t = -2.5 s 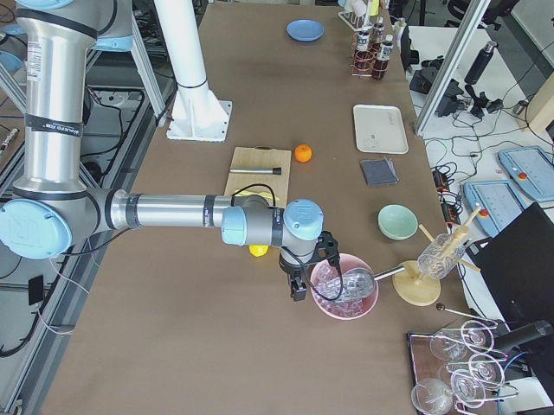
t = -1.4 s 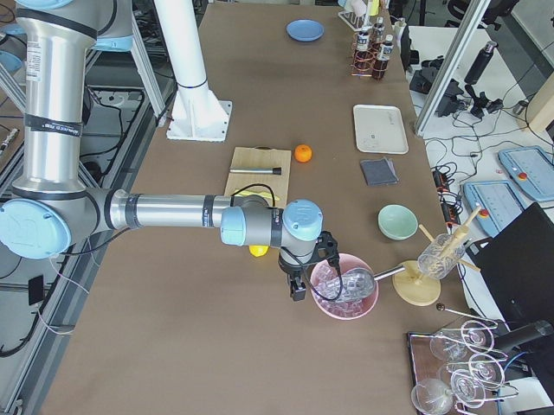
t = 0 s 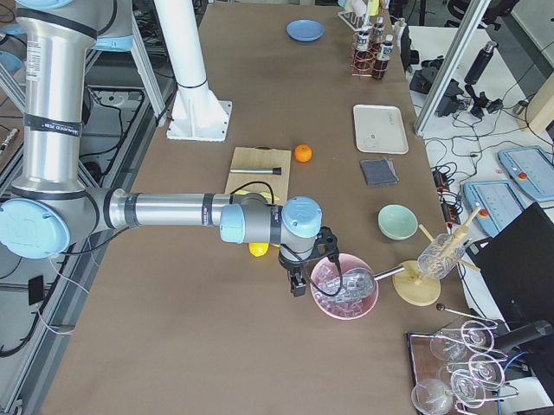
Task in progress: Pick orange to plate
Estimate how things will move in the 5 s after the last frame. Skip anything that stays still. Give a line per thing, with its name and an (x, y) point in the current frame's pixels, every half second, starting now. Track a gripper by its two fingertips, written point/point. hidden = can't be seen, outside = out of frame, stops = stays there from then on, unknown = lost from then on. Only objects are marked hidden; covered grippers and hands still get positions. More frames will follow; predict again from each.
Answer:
blue plate: (305, 30) (305, 30) (305, 30) (305, 30) (305, 30) (305, 30) (309, 32) (316, 37) (324, 41) (310, 74) (297, 105)
left gripper: (299, 296)/(299, 280) (298, 295)/(298, 279) (298, 294)/(298, 278) (298, 294)/(298, 278) (298, 294)/(298, 278) (298, 294)/(298, 278) (302, 288)/(302, 273) (311, 277)/(310, 262) (320, 266)/(318, 251) (324, 222)/(322, 209) (326, 181)/(325, 170)
right gripper: outside outside (306, 18)/(306, 14) (306, 22)/(306, 18) (305, 24)/(305, 20) (304, 24)/(304, 22) (308, 25)/(308, 24) (315, 28)/(315, 26) (323, 31)/(323, 28) (309, 63)/(309, 61) (296, 93)/(296, 90)

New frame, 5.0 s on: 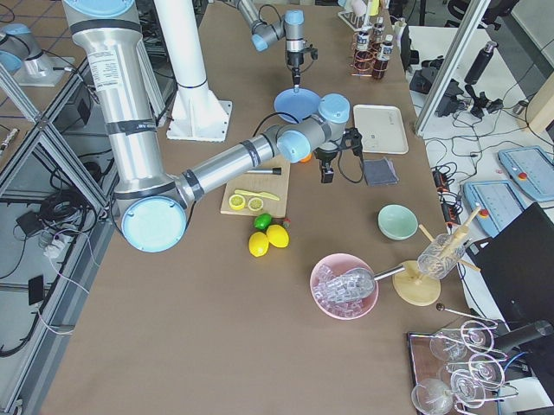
blue plate: (298, 105) (293, 111) (288, 117) stops
orange fruit: (303, 153) (303, 153) (303, 153) (303, 153) (303, 153) (303, 153) (303, 153) (303, 153) (303, 151) (298, 141) (291, 128)
left gripper: (327, 182)/(325, 171) (318, 170)/(317, 159) (309, 158)/(308, 148) (307, 158)/(306, 147) (306, 161)/(305, 149) (305, 161)/(304, 150) (304, 160)/(304, 150) (303, 159)/(303, 150) (304, 157)/(303, 148) (298, 147)/(298, 138) (289, 133)/(290, 125)
right gripper: (296, 93)/(296, 90) (292, 98)/(292, 96) (288, 104)/(288, 102) (288, 106)/(288, 104) (289, 107)/(289, 105) (289, 107)/(289, 104) (290, 108)/(290, 104) (290, 108)/(290, 104) (291, 105)/(291, 100) (298, 93)/(298, 88) (308, 78)/(307, 73)

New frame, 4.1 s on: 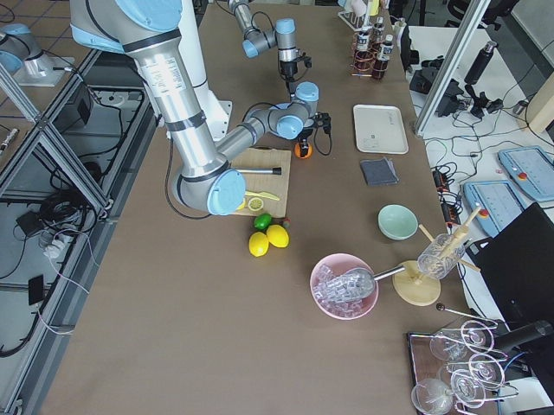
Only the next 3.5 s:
orange fruit: (303, 150) (296, 138) (289, 125) (285, 118) stops
left gripper: (304, 156)/(303, 148) (295, 143)/(296, 135) (287, 130)/(288, 121) (293, 137)/(295, 128) (313, 162)/(313, 152) (331, 188)/(330, 177) (325, 244)/(324, 231) (319, 300)/(317, 284)
right gripper: (291, 105)/(291, 99) (301, 90)/(300, 84) (310, 75)/(310, 69) (316, 58)/(316, 53) (318, 40)/(318, 35) (320, 22)/(320, 17) outside outside

